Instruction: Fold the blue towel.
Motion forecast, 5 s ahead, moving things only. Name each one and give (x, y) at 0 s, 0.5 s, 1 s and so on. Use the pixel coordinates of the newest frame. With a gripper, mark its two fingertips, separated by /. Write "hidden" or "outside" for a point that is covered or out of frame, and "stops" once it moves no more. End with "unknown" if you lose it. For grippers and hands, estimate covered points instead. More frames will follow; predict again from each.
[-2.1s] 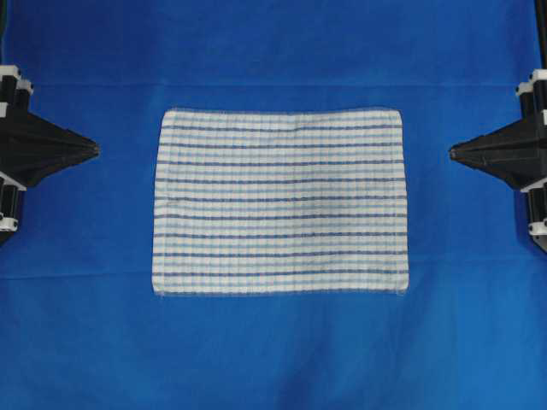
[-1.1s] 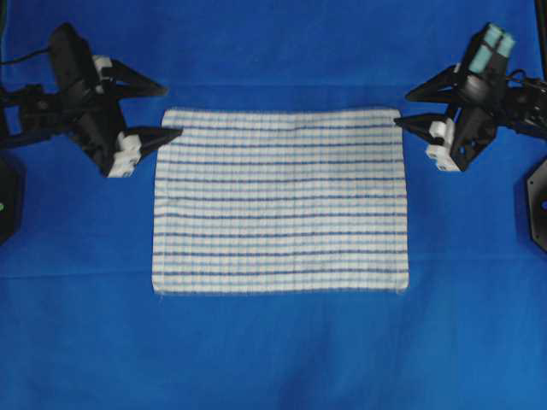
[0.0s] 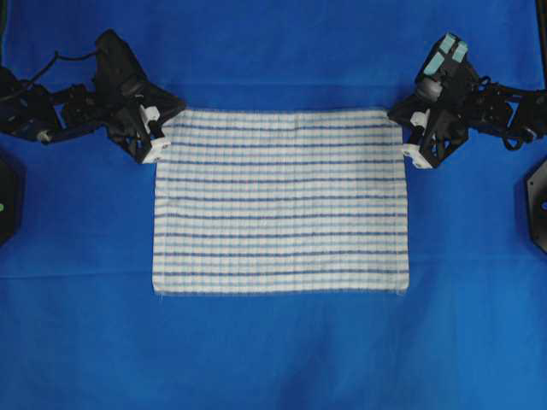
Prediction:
blue-striped white towel: (280, 202) (281, 201) (282, 199) (282, 211) (281, 229) (281, 236) (280, 243) (280, 246) (280, 246) (280, 246) (282, 235)
robot's left gripper: (182, 110)/(183, 113) (182, 110)/(183, 113) (179, 108)/(181, 111) (184, 143)/(184, 146) (176, 212)/(176, 216) (165, 256)/(165, 259) (165, 257)/(164, 261) (171, 225)/(168, 262) (174, 200)/(175, 236) (172, 191)/(176, 222) (172, 205)/(172, 208)
robot's right gripper: (389, 121)/(397, 108) (386, 111)/(393, 98) (392, 106)/(399, 93) (394, 142)/(400, 127) (408, 210)/(410, 194) (414, 253)/(414, 236) (402, 268)/(402, 251) (394, 268)/(398, 223) (390, 225)/(402, 184) (392, 219)/(406, 181) (396, 207)/(402, 192)

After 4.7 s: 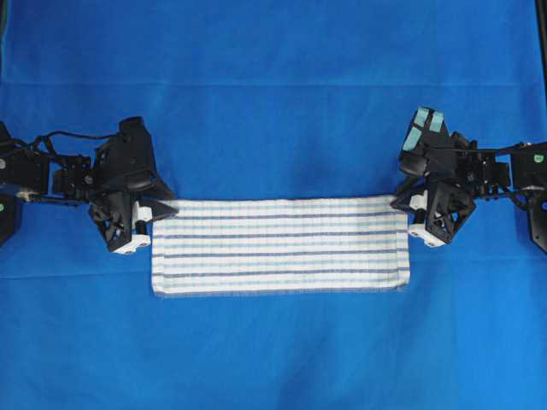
blue-striped white towel: (280, 246) (284, 226) (287, 206) (290, 190) (302, 184) (320, 165) (325, 162) (348, 169) (352, 175) (318, 184) (310, 182)
robot's left gripper: (172, 197)/(175, 214) (170, 205)/(171, 209) (171, 197)/(171, 201) (160, 195)/(160, 200) (189, 235)/(189, 240) (266, 280)/(266, 285) (318, 299)/(317, 304) (373, 311)/(372, 316) (353, 308)/(352, 313) (297, 296)/(296, 300) (296, 291)/(294, 311)
robot's right gripper: (395, 213)/(404, 186) (396, 207)/(402, 192) (399, 192)/(405, 175) (421, 175)/(426, 157) (406, 136)/(413, 119) (376, 64)/(387, 48) (321, 35)/(331, 18) (352, 42)/(363, 25) (346, 52)/(357, 36) (295, 52)/(304, 36) (289, 59)/(304, 31)

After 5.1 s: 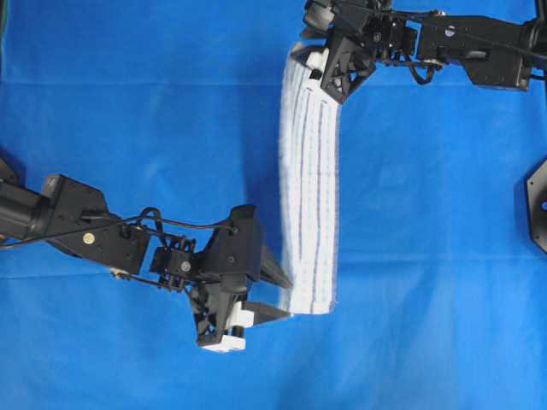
blue-striped white towel: (309, 182) (289, 190) (289, 190) (289, 190) (289, 190) (289, 190) (289, 189) (289, 187) (290, 180) (295, 160) (296, 159)
robot's left gripper: (293, 287)/(290, 318) (252, 247)/(247, 294) (213, 167)/(209, 217) (191, 151)/(188, 202) (223, 109)/(229, 171) (244, 48)/(265, 95) (253, 48)/(276, 89) (265, 76)/(267, 80) (255, 79)/(258, 83) (264, 44)/(267, 49) (264, 42)/(267, 47)
robot's right gripper: (287, 65)/(308, 24) (309, 66)/(330, 21) (351, 154)/(359, 102) (366, 178)/(370, 125) (354, 134)/(370, 80) (333, 88)/(357, 47) (326, 91)/(350, 55) (331, 85)/(339, 71) (330, 80)/(338, 66) (333, 49)/(342, 35) (331, 46)/(341, 31)

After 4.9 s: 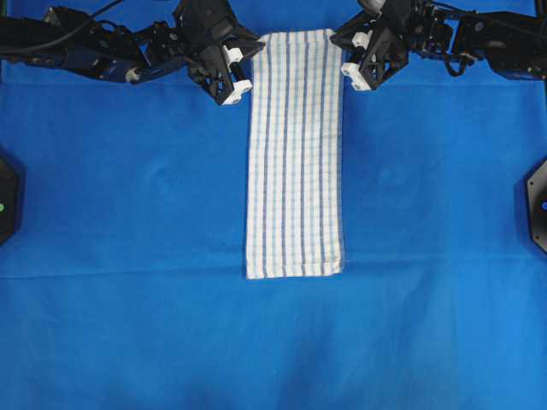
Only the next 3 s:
blue-striped white towel: (296, 155) (295, 173) (295, 189) (294, 204) (294, 216) stops
robot's left gripper: (264, 40)/(266, 45) (266, 81)/(267, 86) (257, 180)/(257, 185) (252, 240)/(251, 246) (251, 245)/(251, 251) (251, 236)/(249, 258) (241, 215)/(234, 264)
robot's right gripper: (331, 43)/(341, 29) (336, 89)/(344, 73) (340, 173)/(344, 155) (342, 228)/(343, 208) (342, 233)/(343, 213) (340, 244)/(342, 208) (335, 243)/(338, 191)

